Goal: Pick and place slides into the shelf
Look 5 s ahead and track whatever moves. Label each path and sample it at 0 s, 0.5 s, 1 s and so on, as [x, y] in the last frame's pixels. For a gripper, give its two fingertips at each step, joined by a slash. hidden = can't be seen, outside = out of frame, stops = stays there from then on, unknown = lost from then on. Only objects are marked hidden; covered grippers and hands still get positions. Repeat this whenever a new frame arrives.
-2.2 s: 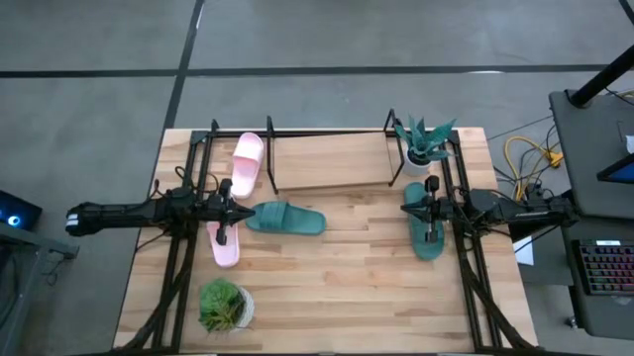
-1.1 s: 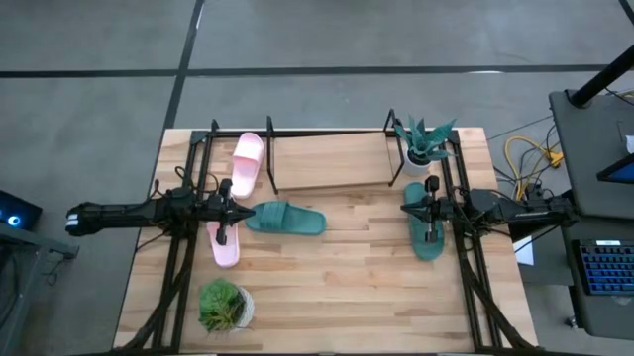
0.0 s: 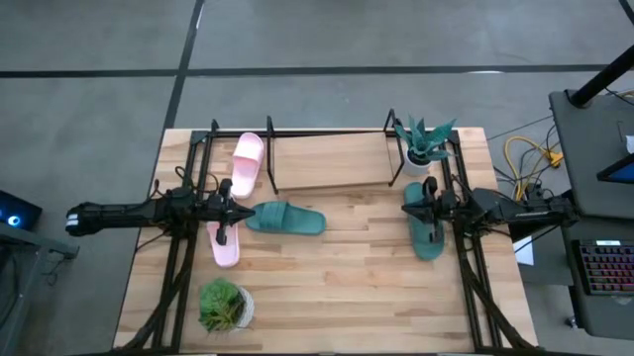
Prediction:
robot's left gripper: [255, 214]/[255, 214] [250, 191]/[250, 191] [253, 191]/[254, 194] [256, 197]/[257, 203] stops
robot's right gripper: [402, 208]/[402, 208] [408, 199]/[408, 199] [396, 214]/[396, 199] [376, 218]/[377, 201] [401, 246]/[404, 231] [424, 256]/[428, 244] [428, 245]/[432, 234] [427, 237]/[432, 228] [424, 238]/[429, 228] [425, 234]/[427, 229] [427, 232]/[427, 232]

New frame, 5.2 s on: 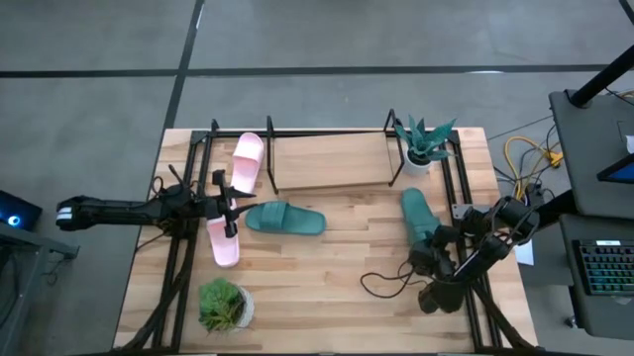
green slide sandal: [421, 225] [411, 228] [401, 231] [390, 234] [378, 229] [366, 221] [364, 197] [366, 173] [369, 155] [373, 143] [373, 141]
robot's right gripper: [426, 233]/[427, 232] [421, 236]/[421, 236] [411, 242]/[411, 241] [401, 239]/[401, 239] [390, 235]/[391, 235] [381, 226]/[381, 226] [376, 204]/[376, 204] [375, 182]/[375, 182] [375, 165]/[376, 164] [379, 152]/[379, 152] [374, 148]/[375, 148]

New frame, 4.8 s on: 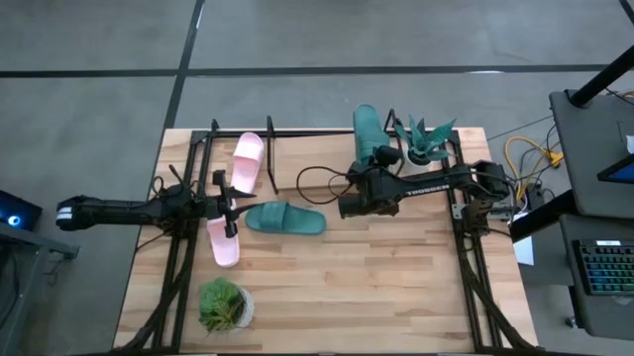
green slide sandal: [371, 140] [375, 141] [376, 142] [377, 146] [377, 150] stops
robot's right gripper: [374, 149]/[375, 149] [377, 149]/[378, 149] [377, 150]/[377, 149] [375, 155]/[375, 155] [379, 156]/[379, 156] [379, 157]/[379, 157] [379, 162]/[380, 160] [375, 165]/[377, 158] [377, 168]/[378, 159] [380, 167]/[382, 157] [368, 173]/[373, 163]

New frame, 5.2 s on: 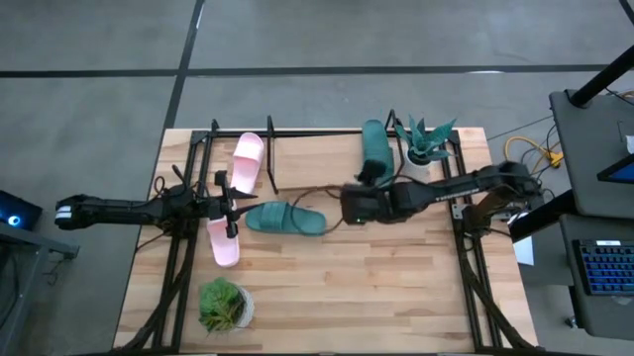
green slide sandal: [285, 219] [285, 219] [285, 219] [285, 219] [285, 219] [285, 218] [290, 208] [295, 199] [312, 193] [311, 203] [306, 209]
robot's right gripper: [351, 187]/[355, 177] [332, 229]/[329, 218] [335, 241]/[331, 230] [329, 238]/[323, 226] [327, 236]/[321, 226] [319, 230]/[314, 220] [320, 221]/[320, 220] [327, 212]/[326, 210] [350, 206]/[350, 204] [351, 215]/[351, 213] [348, 217]/[347, 216]

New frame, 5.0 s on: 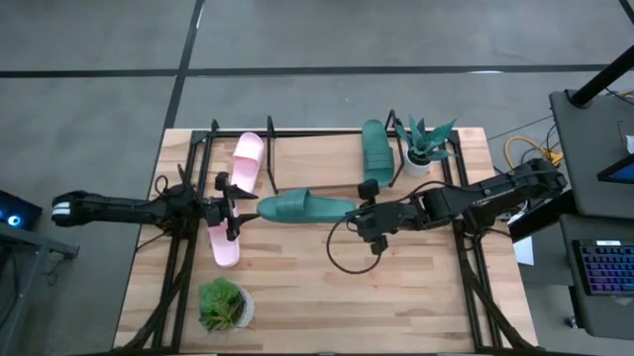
green slide sandal: [306, 209] [305, 209] [304, 209] [303, 201] [303, 183] [307, 174] [317, 177] [326, 181] [334, 186] [331, 201] [326, 207]
robot's left gripper: [260, 199]/[262, 214] [262, 201]/[265, 216] [272, 203]/[274, 213] [277, 208]/[277, 209] [275, 184]/[275, 185] [288, 187]/[289, 188] [298, 196]/[298, 197] [299, 200]/[299, 205] [295, 199]/[296, 216] [297, 197]/[298, 213] [303, 200]/[303, 216]
robot's right gripper: [348, 217]/[347, 215] [344, 218]/[343, 217] [344, 217]/[344, 215] [346, 211]/[346, 203] [352, 209]/[352, 194] [342, 200]/[339, 188] [344, 188]/[342, 177] [345, 184]/[344, 182] [361, 183]/[361, 181] [354, 197]/[353, 195] [348, 201]/[348, 198]

